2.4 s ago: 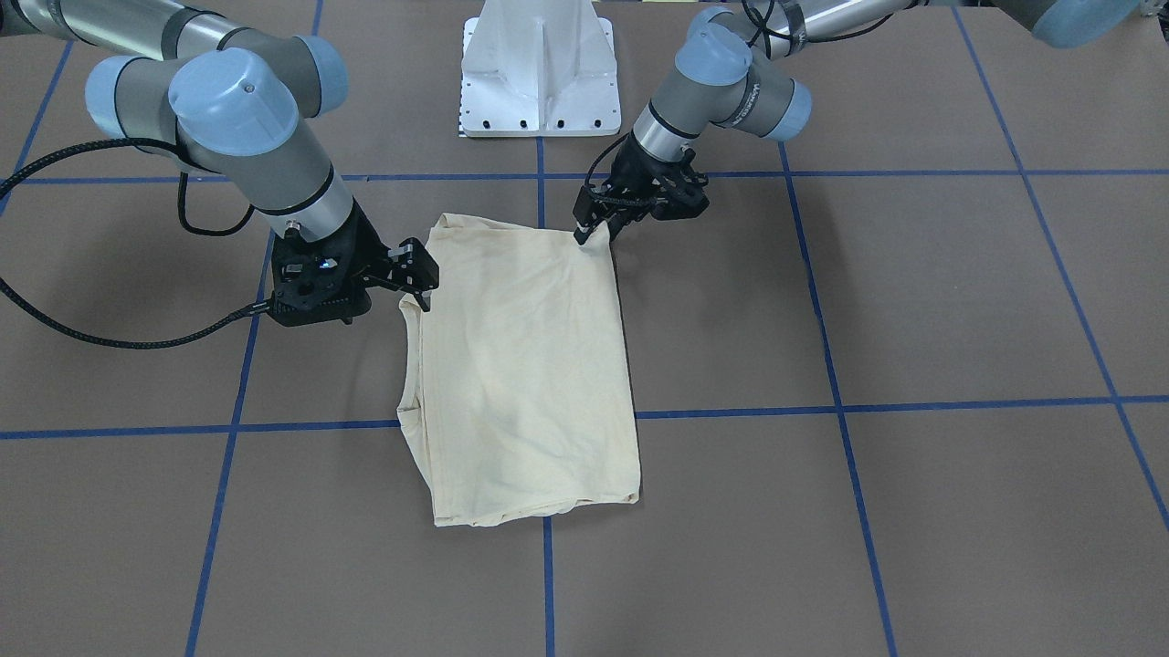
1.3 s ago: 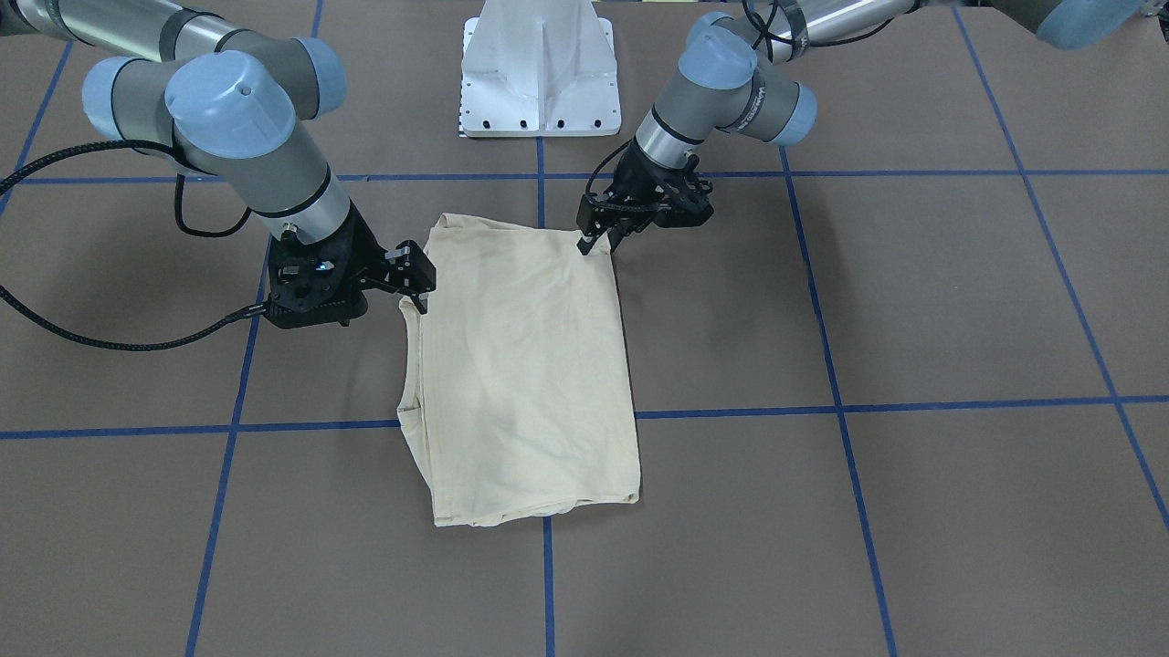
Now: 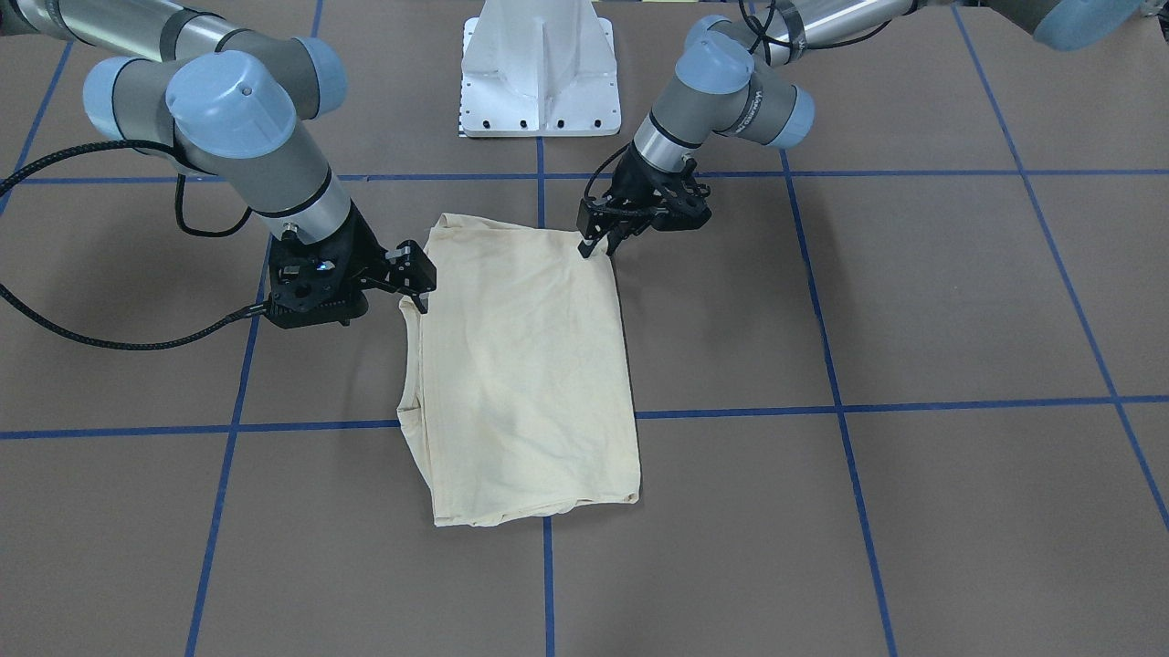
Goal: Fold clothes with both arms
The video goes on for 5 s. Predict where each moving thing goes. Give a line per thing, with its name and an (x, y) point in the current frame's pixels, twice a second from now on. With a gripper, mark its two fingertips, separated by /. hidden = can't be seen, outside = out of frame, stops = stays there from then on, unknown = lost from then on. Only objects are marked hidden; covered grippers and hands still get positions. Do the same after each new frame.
robot's left gripper: (604, 253)/(581, 255) (593, 255)/(591, 256) (589, 250)/(588, 250) stops
robot's right gripper: (423, 309)/(352, 320) (423, 309)/(352, 320) (428, 305)/(359, 309) (468, 280)/(406, 271) (487, 261)/(433, 244) (480, 251)/(429, 230) (476, 247)/(427, 225) (472, 246)/(429, 227) (470, 245)/(428, 227) stops

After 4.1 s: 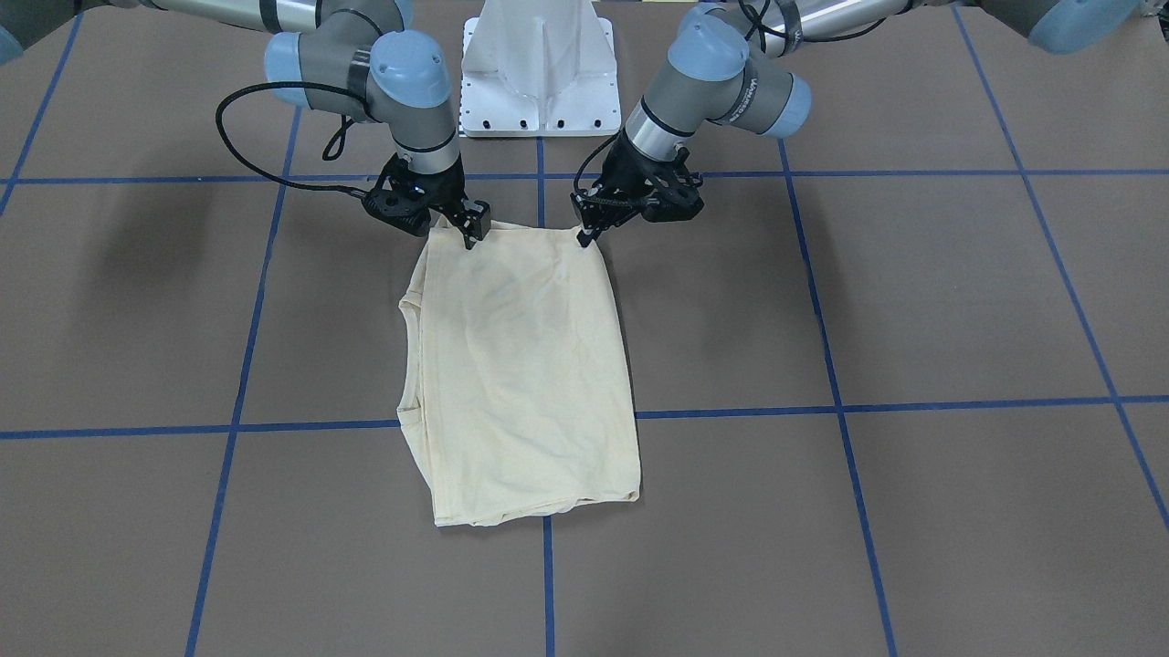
cream folded shirt: (522, 372) (522, 372) (522, 372) (522, 365) (522, 351) (522, 336) (526, 295) (527, 294) (535, 311) (545, 331) (549, 339)
robot's left gripper: (582, 244)/(581, 244) (582, 244)/(581, 244) (582, 244)/(581, 244) (582, 244)/(581, 245) (581, 241)/(580, 241) (566, 198)/(565, 198) (559, 147)/(558, 147) (571, 157)/(569, 157) (598, 192)/(597, 191) (614, 245)/(612, 245) (629, 303)/(628, 303)
robot's right gripper: (469, 245)/(428, 227) (468, 245)/(428, 228) (462, 245)/(435, 233) (453, 241)/(450, 240) (452, 240)/(449, 239) (455, 211)/(453, 210) (458, 176)/(455, 175) (454, 212)/(451, 211) (462, 251)/(459, 250) (485, 318)/(481, 318) (502, 372)/(499, 371)

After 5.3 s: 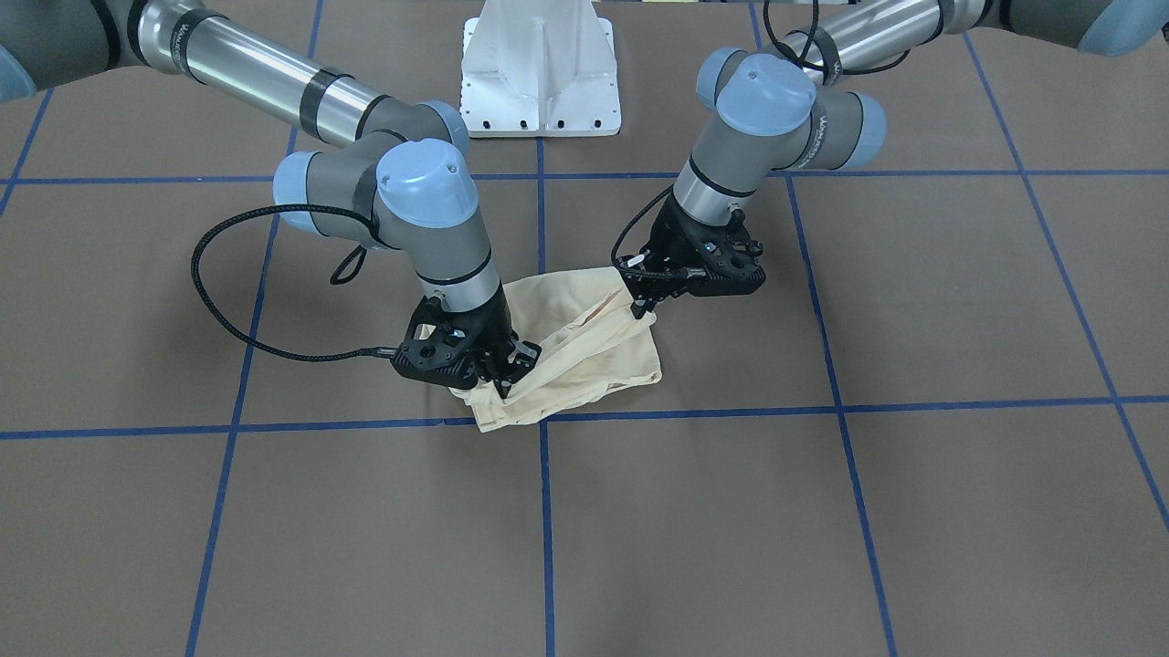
robot's left gripper: (638, 315)/(636, 315) (647, 341)/(646, 341) (661, 363)/(655, 364) (679, 372)/(637, 380) (720, 379)/(663, 390) (782, 362)/(724, 368) (816, 359)/(758, 365) (825, 361)/(768, 367) (830, 362)/(773, 369) (845, 367)/(787, 374) (853, 371)/(795, 377)
robot's right gripper: (503, 393)/(500, 392) (501, 399)/(498, 398) (503, 398)/(500, 397) (507, 396)/(502, 395) (553, 370)/(495, 363) (582, 332)/(518, 334) (590, 331)/(528, 341) (607, 376)/(543, 386) (619, 418)/(554, 430) (642, 430)/(572, 445) (628, 397)/(561, 412)

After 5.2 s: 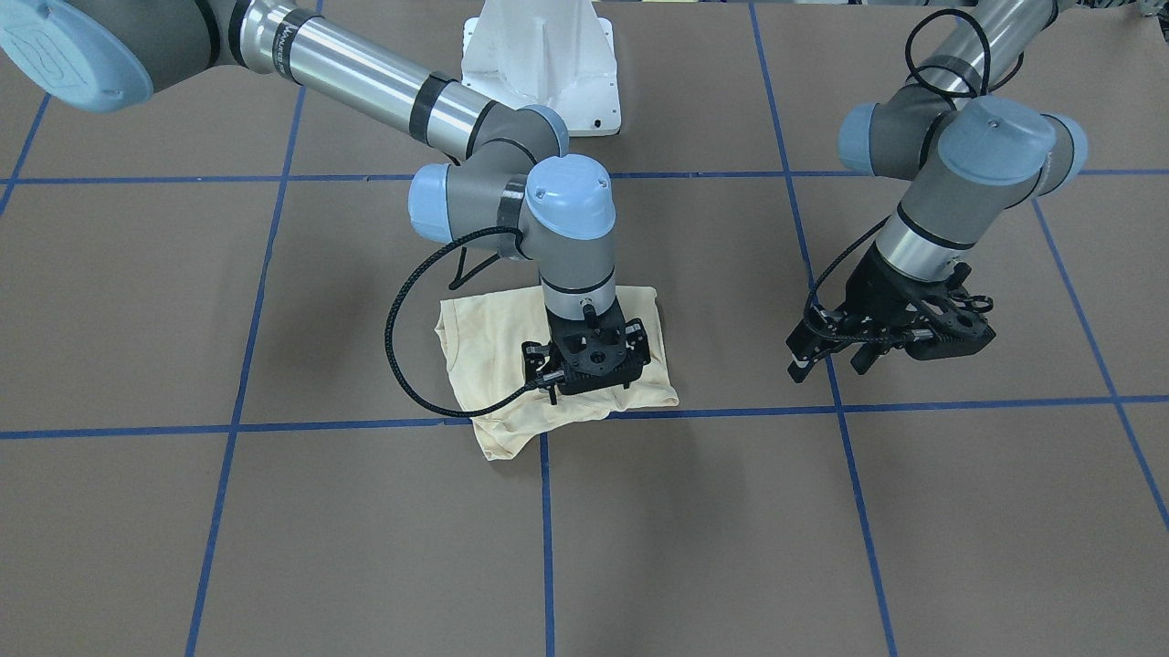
robot's left gripper: (854, 371)/(795, 378) (853, 372)/(795, 379) (854, 373)/(796, 380) (856, 375)/(798, 383) (877, 379)/(818, 384) (982, 379)/(915, 375) (1088, 377)/(1017, 371) (1149, 367)/(1077, 362) outside/(1133, 348) outside outside
robot's right gripper: (622, 387)/(556, 402) (613, 383)/(548, 396) (607, 406)/(541, 419) (606, 425)/(540, 439) (605, 429)/(534, 443) (477, 420)/(394, 432) (216, 412)/(123, 426) (34, 391)/outside outside outside outside

